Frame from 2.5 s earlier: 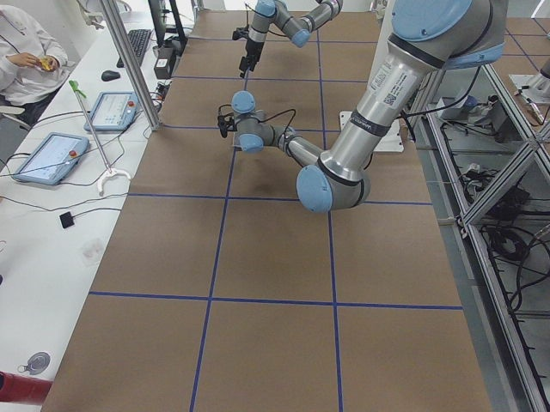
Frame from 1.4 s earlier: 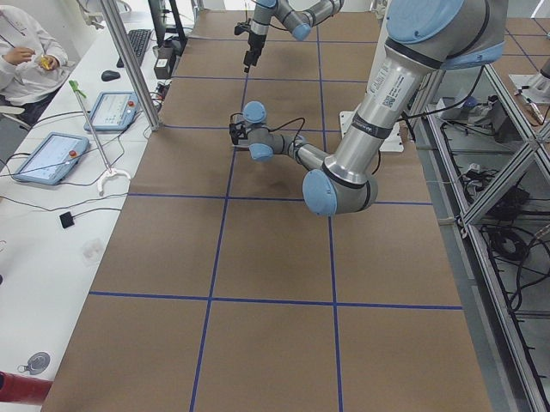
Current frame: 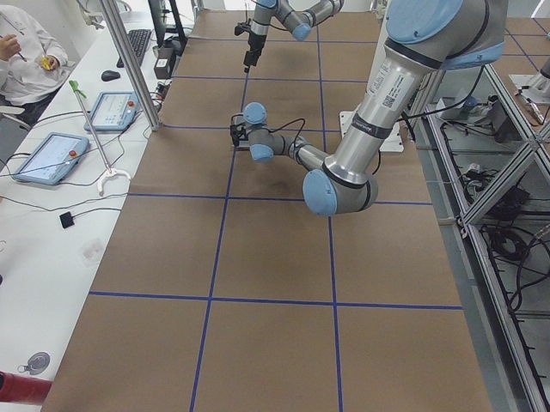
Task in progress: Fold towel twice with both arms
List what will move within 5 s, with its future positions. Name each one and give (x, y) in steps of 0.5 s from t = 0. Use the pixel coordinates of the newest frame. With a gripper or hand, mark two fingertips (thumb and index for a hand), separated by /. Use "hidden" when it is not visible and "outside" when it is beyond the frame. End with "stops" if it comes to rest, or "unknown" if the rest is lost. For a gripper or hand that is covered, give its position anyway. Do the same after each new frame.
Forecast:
grey and pink towel: (247, 135) (249, 134) (250, 134) (253, 132) (260, 128) (267, 124) (272, 123) (277, 121) (281, 120) stops
hand on the left: (14, 39)/(16, 36) (19, 43)/(22, 40) (23, 47)/(27, 44) (27, 50)/(31, 47) (30, 52)/(33, 50) (32, 54)/(36, 52) (33, 54)/(37, 52) (33, 54)/(37, 52) (33, 54)/(37, 53) (33, 55)/(37, 54) (35, 57)/(39, 57)
robot's left gripper: (257, 149)/(256, 142) (257, 146)/(257, 144) (257, 142)/(257, 141) (265, 133)/(265, 133) (282, 126)/(282, 125) (293, 122)/(293, 121) (300, 116)/(300, 116) (303, 111)/(303, 110) (303, 115)/(301, 100) (301, 111)/(298, 93) (291, 117)/(288, 99)
robot's right gripper: (247, 73)/(255, 67) (247, 73)/(255, 67) (248, 73)/(255, 67) (248, 73)/(255, 66) (248, 73)/(255, 67) (248, 72)/(255, 66) (248, 72)/(255, 66) (248, 72)/(255, 66) (248, 72)/(255, 66) (248, 72)/(256, 66) (260, 75)/(269, 70)

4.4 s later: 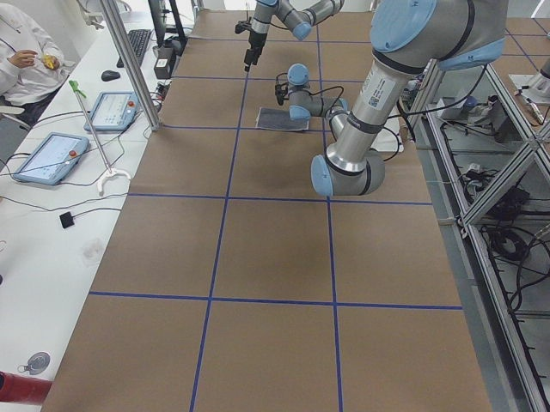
hand on the left: (33, 55)/(37, 53) (35, 57)/(39, 57) (37, 59)/(41, 60) (39, 60)/(42, 63) (39, 60)/(43, 63) (39, 60)/(43, 63) (32, 55)/(35, 55) (23, 47)/(25, 44) (12, 33)/(12, 30) (3, 22)/(2, 18) (2, 22)/(1, 18)
robot's left gripper: (302, 111)/(299, 93) (293, 115)/(290, 97) (287, 123)/(283, 105) (286, 131)/(282, 113) stops
robot's right gripper: (248, 72)/(255, 66) (257, 74)/(266, 69) (274, 81)/(284, 77) (289, 91)/(299, 88) (300, 102)/(310, 99) (303, 111)/(312, 107) (304, 114)/(312, 111) (306, 116)/(313, 113) (307, 116)/(313, 114) (308, 114)/(308, 114) (300, 110)/(300, 110)

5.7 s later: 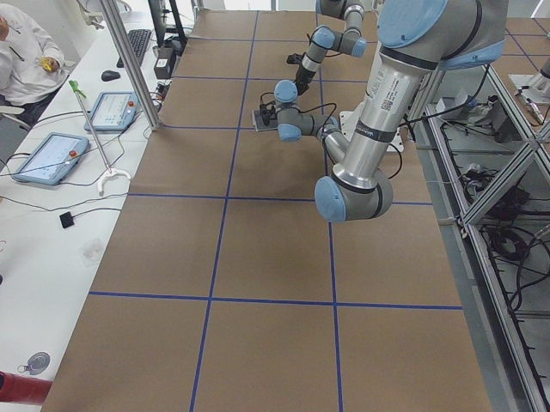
grey and pink towel: (275, 118) (271, 117) (266, 117) (263, 116) (260, 116) stops
hand on the left: (2, 22)/(1, 19) (2, 23)/(1, 19) (2, 24)/(1, 20) (2, 30)/(2, 26) (3, 33)/(2, 30) (3, 35)/(2, 31) (4, 37)/(3, 33) (9, 39)/(10, 36) (14, 42)/(17, 39) (25, 51)/(29, 49) (34, 58)/(38, 58)
robot's left gripper: (288, 132)/(283, 113) (288, 131)/(283, 113) (288, 131)/(283, 113) (288, 132)/(283, 113) (288, 132)/(283, 113) (288, 132)/(283, 113) (288, 132)/(283, 114) (287, 132)/(283, 113) (278, 136)/(273, 117) (260, 148)/(259, 129) (243, 175)/(250, 157)
robot's right gripper: (291, 103)/(291, 103) (283, 99)/(284, 99) (274, 97)/(274, 97) (265, 97)/(265, 97) (256, 99)/(256, 99) (250, 104)/(250, 104) (243, 106)/(244, 105) (231, 102)/(244, 101) (235, 99)/(248, 93) (245, 73)/(252, 64) (250, 51)/(252, 40)

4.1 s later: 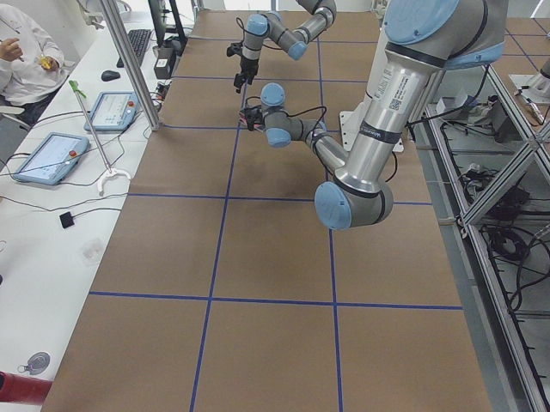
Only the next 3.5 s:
hand on the left: (15, 43)/(19, 39) (29, 54)/(33, 53) (34, 58)/(38, 58) (33, 58)/(37, 58) (30, 56)/(34, 57) (19, 44)/(22, 43) (8, 33)/(9, 30) (2, 26)/(1, 22)
robot's left gripper: (273, 138)/(269, 119) (256, 154)/(257, 135) (237, 186)/(246, 168) (221, 236)/(236, 215) (225, 293)/(239, 265) (248, 322)/(259, 289) (249, 320)/(258, 287) (249, 305)/(256, 272)
robot's right gripper: (238, 94)/(249, 87) (246, 67)/(252, 57) (252, 43)/(253, 32) (267, 17)/(264, 9) (280, 6)/outside stops

